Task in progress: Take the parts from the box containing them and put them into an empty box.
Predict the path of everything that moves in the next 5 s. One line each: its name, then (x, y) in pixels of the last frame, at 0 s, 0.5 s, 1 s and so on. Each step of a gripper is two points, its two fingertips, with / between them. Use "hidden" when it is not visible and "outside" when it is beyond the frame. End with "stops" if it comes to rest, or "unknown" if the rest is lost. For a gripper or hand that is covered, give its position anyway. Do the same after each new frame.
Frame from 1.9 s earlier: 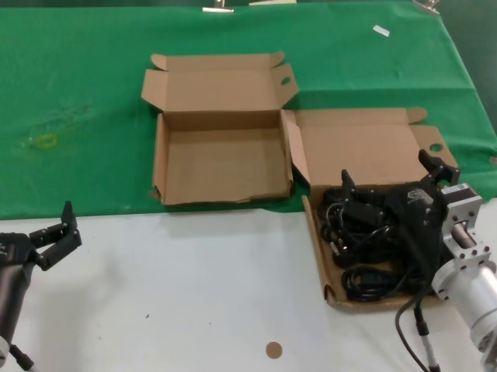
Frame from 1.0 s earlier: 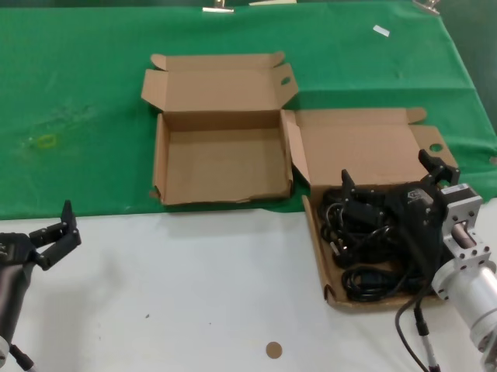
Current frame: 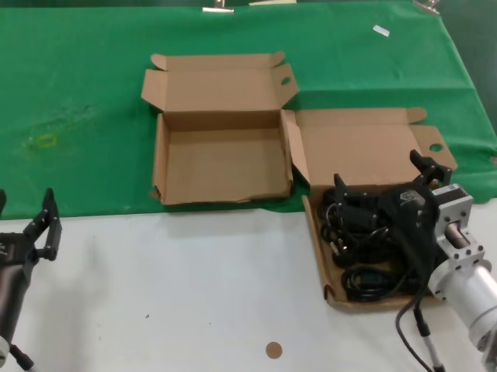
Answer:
bundled black power cord: (382, 228) (382, 228) (382, 228) (382, 228) (382, 228) (382, 228) (379, 219) (370, 180) (305, 136) (242, 118) (233, 122)
robot's left gripper: (5, 198)/(53, 194) (19, 194)/(40, 192) (27, 193)/(33, 192) stops
robot's right gripper: (340, 179)/(413, 156) (345, 198)/(410, 157) (366, 236)/(405, 171) (392, 268)/(403, 192) (395, 262)/(397, 197) (391, 253)/(391, 209) (390, 240)/(390, 219) (372, 195)/(372, 184) (304, 142)/(304, 131) (232, 122)/(232, 111) (228, 129)/(228, 119)

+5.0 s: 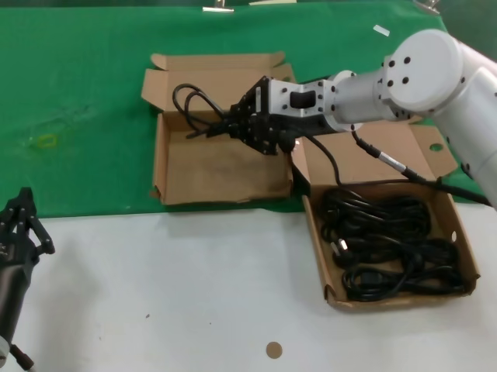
bundled black power cord: (233, 122) (225, 153) stops
robot's left gripper: (27, 192)/(33, 192) (27, 192)/(33, 192) (26, 193)/(34, 192) (19, 194)/(41, 192) outside/(57, 196) outside/(66, 200) outside/(70, 202) stops
robot's right gripper: (228, 129)/(228, 119) (221, 129)/(221, 106) (217, 141)/(219, 96) (207, 155)/(227, 92) (219, 159)/(261, 96) (253, 159)/(310, 111) (305, 166)/(374, 135) (347, 175)/(421, 156) stops

